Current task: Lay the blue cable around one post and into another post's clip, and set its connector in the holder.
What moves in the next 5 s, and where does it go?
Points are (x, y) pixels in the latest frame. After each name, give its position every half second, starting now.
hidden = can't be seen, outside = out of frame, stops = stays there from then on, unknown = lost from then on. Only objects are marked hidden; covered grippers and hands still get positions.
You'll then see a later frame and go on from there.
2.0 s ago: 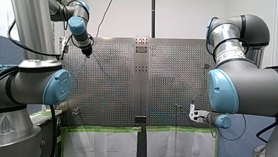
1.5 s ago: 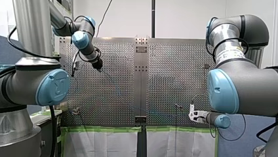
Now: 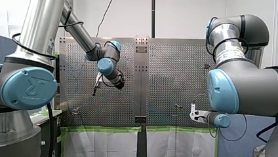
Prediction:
robot's left gripper: (123, 86) (135, 84) (147, 83) (164, 84) (170, 88) (166, 101) (166, 113) (161, 127) (154, 142) (155, 143) (157, 130)

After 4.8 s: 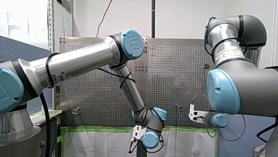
robot's left gripper: (156, 136) (158, 123) (157, 119) (158, 117) (158, 113) stops

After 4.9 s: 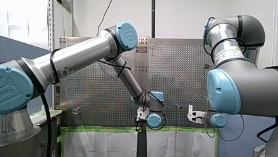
blue cable: (117, 90) (117, 90) (117, 90) (117, 90) (117, 90) (117, 90) (119, 90) (121, 89) (122, 88) stops
robot's left gripper: (159, 113) (157, 113) (156, 113) (157, 113) (157, 113) (161, 113) (164, 113) (169, 111) (172, 110) stops
robot's right gripper: (195, 116) (195, 116) (195, 116) (195, 116) (195, 116) (198, 115) (202, 112) (206, 111) (208, 111) (209, 107) (209, 107)

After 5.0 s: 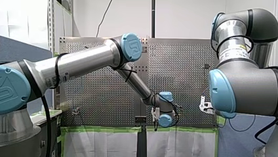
robot's left gripper: (174, 108) (173, 111) (172, 109) (170, 108) (172, 109) (172, 110) (172, 111) (172, 113) (170, 114) (171, 115) (175, 112)

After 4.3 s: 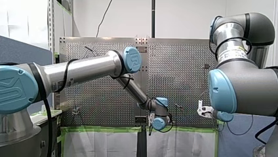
robot's left gripper: (170, 117) (175, 112) (176, 110) (175, 109) (176, 112) (177, 109) (175, 110) (174, 110) stops
robot's right gripper: (208, 111) (210, 110) (211, 109) (211, 107) (210, 108) (211, 108) (211, 105) (211, 104) (209, 104) stops

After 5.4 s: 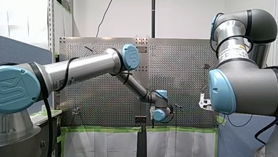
robot's left gripper: (171, 109) (170, 109) (171, 110) (170, 110) (172, 106) (170, 116) (173, 111) (173, 108) (173, 108) (173, 108) (172, 106)

